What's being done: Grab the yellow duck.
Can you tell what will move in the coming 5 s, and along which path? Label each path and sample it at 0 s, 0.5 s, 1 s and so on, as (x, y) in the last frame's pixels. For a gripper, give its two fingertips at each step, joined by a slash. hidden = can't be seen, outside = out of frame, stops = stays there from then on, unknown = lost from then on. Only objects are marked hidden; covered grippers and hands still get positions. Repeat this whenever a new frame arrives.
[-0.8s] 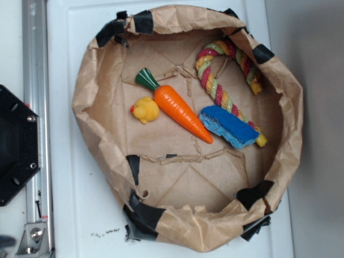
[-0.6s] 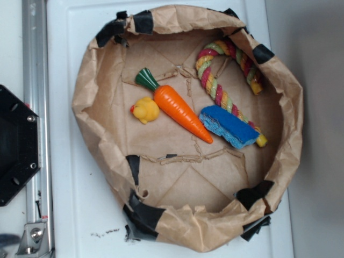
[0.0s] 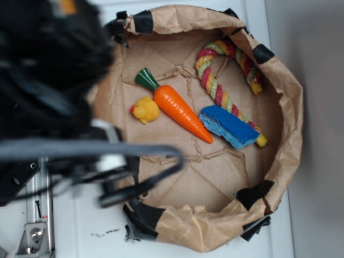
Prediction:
yellow rubber duck: (145, 110) (145, 110) (145, 110) hidden hidden hidden hidden (132, 106) (132, 106) hidden hidden
robot's right gripper: (87, 68)/(104, 148) (154, 94)/(177, 144) (155, 93)/(178, 143) (161, 107)/(177, 153) (146, 104)/(162, 148) (126, 82)/(144, 126) (121, 73)/(137, 119) (124, 78)/(129, 124) (125, 78)/(131, 118) (127, 81)/(133, 110) (141, 89)/(145, 119)

